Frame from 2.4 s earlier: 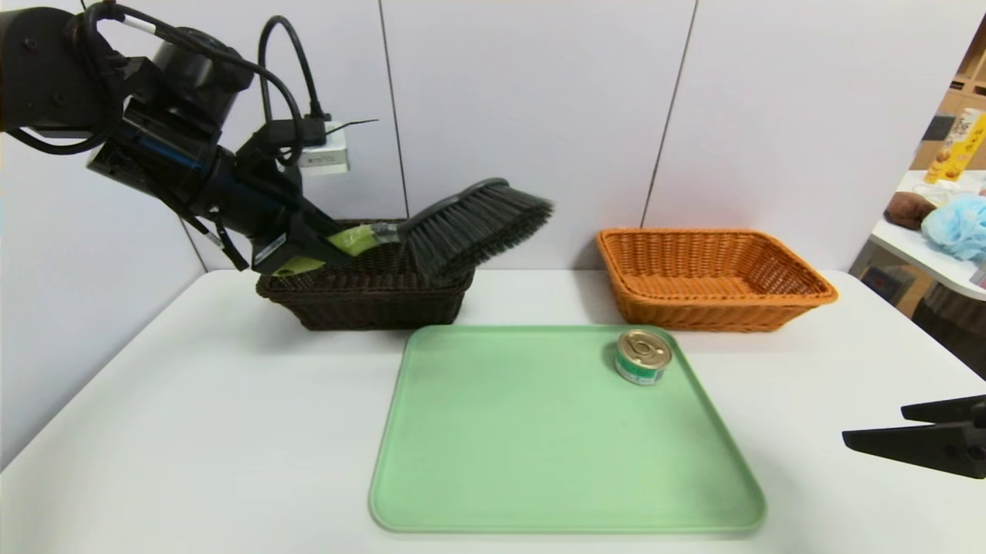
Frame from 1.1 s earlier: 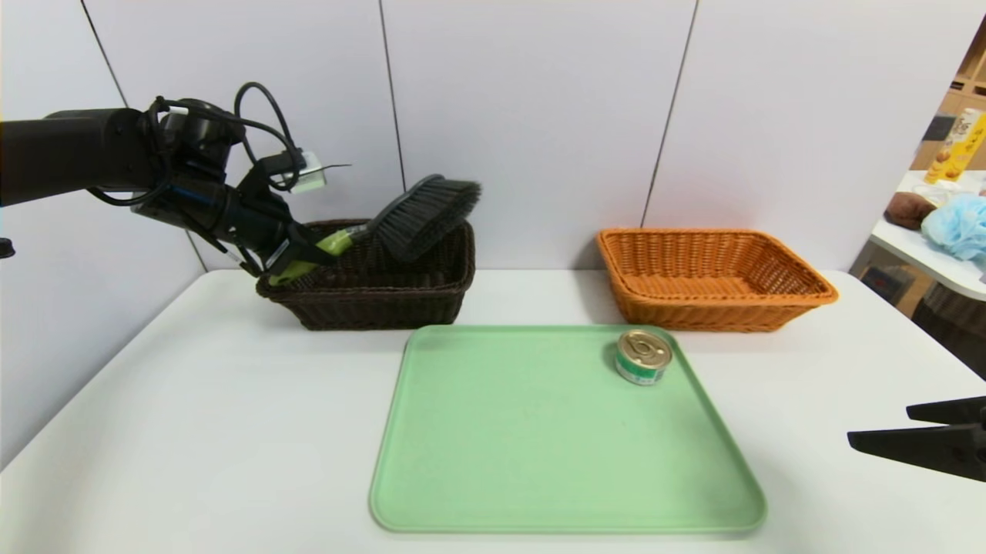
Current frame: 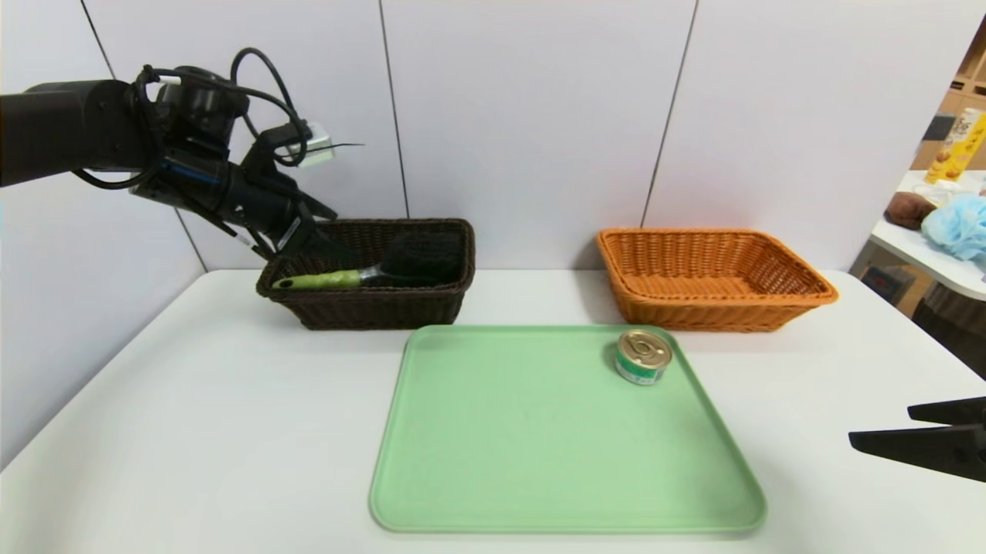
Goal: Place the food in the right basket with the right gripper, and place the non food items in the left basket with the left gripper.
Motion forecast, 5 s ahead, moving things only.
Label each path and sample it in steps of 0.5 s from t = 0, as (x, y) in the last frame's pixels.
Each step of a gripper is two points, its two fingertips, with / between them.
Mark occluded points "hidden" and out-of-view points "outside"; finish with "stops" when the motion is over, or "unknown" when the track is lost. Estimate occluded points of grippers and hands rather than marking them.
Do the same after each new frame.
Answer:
robot's left gripper: (334, 216)/(357, 251) (422, 224)/(460, 257) (411, 237)/(451, 276) (356, 282)/(400, 339) (333, 314)/(376, 383) (331, 319)/(373, 388) (332, 323)/(373, 392) (333, 326)/(375, 396) stops
robot's right gripper: (861, 447)/(915, 416) (863, 449)/(917, 418) (861, 436)/(917, 407) (831, 411)/(885, 383) (728, 376)/(776, 340) (676, 378)/(722, 340) (664, 380)/(712, 341) (648, 379)/(694, 340) (636, 373)/(682, 339) (627, 373)/(672, 341) (622, 371)/(667, 339)

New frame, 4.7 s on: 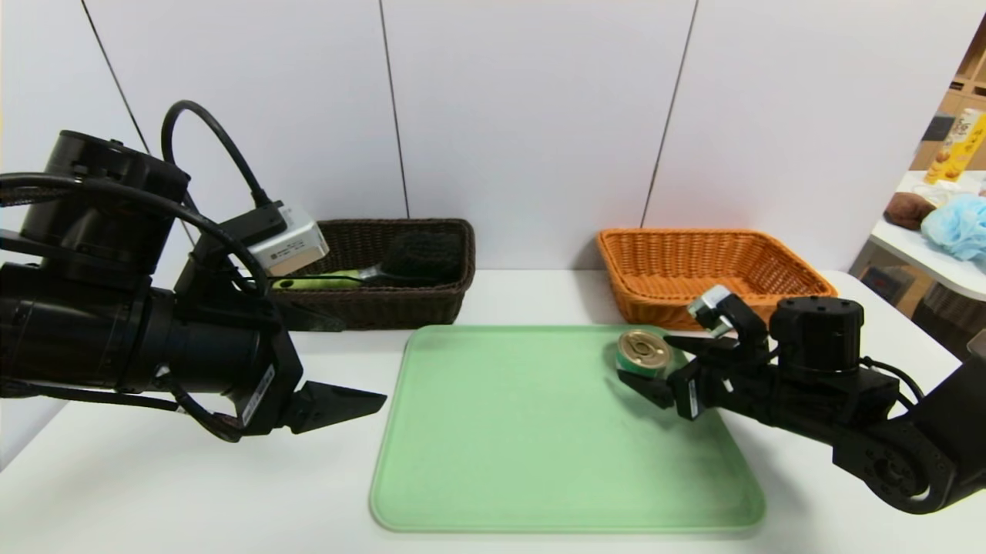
small green food can: (642, 357) (642, 357) (642, 357) (643, 356) (645, 353) (647, 348) (650, 340) (657, 327) (678, 295) (698, 263) (717, 241)
robot's right gripper: (625, 375)/(670, 343) (620, 372)/(664, 340) (615, 366)/(658, 336) (614, 365)/(658, 336) (617, 364)/(655, 338) (624, 358)/(649, 341) (627, 355)/(652, 339) (631, 343)/(656, 327) (635, 316)/(660, 300) (663, 268)/(690, 256) (693, 241)/(722, 233)

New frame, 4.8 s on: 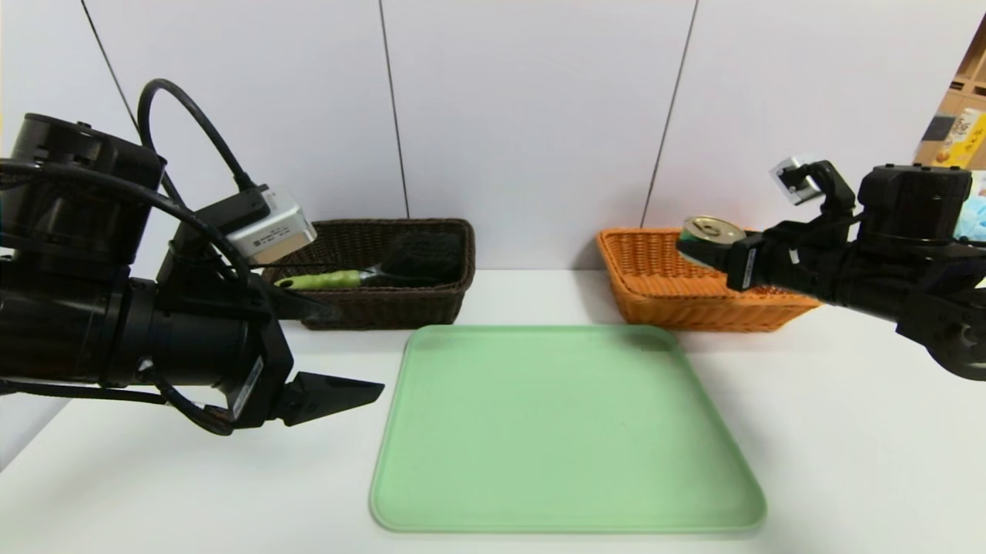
small green food can: (710, 243) (727, 239) (726, 245) (716, 250) (703, 265) (693, 271) stops
robot's left gripper: (336, 314)/(378, 382) (336, 312)/(378, 380) (336, 312)/(379, 380) (336, 313)/(379, 380) (336, 313)/(379, 381) (335, 310)/(378, 377) (311, 293)/(358, 356) (227, 275)/(291, 338) (121, 331)/(198, 395) (49, 407)/(141, 473) (36, 500)/outside
robot's right gripper: (685, 246)/(713, 237) (702, 242)/(731, 235) (702, 249)/(729, 244) (694, 256)/(721, 252) (690, 258)/(722, 253) (689, 250)/(731, 243) (712, 230)/(762, 223) (770, 253)/(829, 242) (845, 315)/(913, 293) (928, 376)/outside outside

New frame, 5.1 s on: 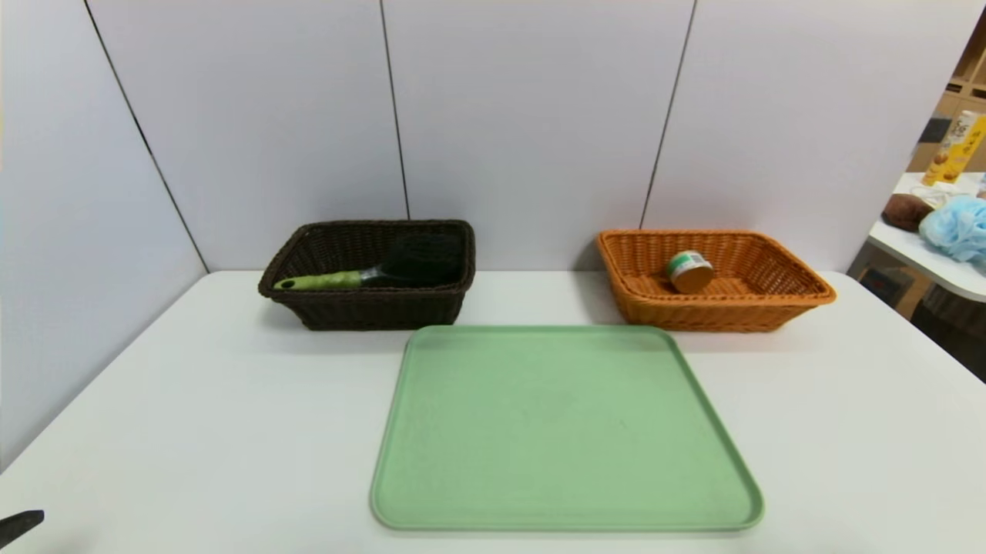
robot's left gripper: (35, 520)/outside outside outside outside outside outside outside outside outside outside outside

